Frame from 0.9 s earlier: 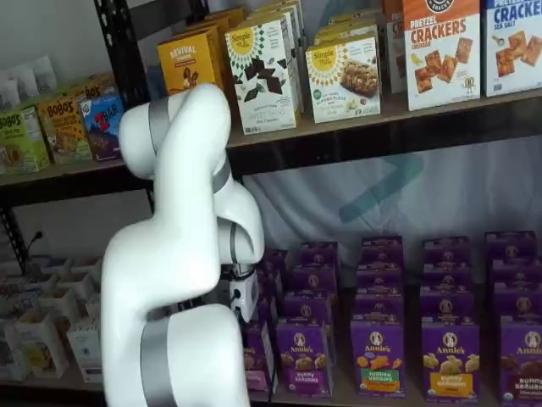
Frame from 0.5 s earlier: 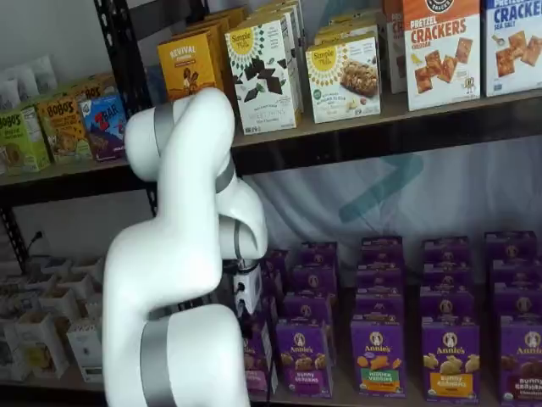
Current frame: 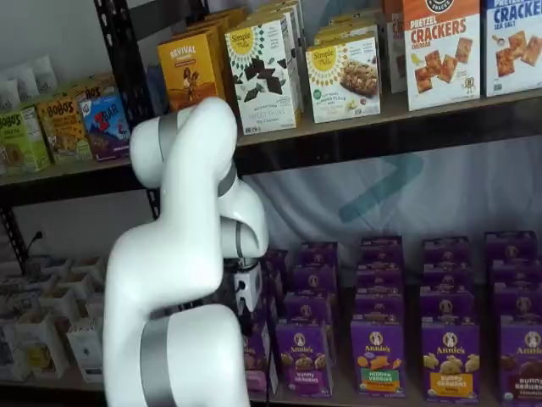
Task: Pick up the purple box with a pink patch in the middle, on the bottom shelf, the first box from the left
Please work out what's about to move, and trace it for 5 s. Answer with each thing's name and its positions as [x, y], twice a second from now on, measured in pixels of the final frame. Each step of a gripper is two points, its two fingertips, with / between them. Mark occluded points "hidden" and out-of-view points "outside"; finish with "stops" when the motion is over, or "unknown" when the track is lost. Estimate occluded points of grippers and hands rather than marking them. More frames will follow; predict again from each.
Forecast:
gripper: [249, 332]/[257, 307] [249, 337]/[257, 312] [250, 343]/[258, 318] [248, 349]/[256, 325] [246, 354]/[255, 330] [246, 355]/[253, 336] [248, 354]/[253, 337] [250, 352]/[254, 339] [251, 351]/[255, 340] stops

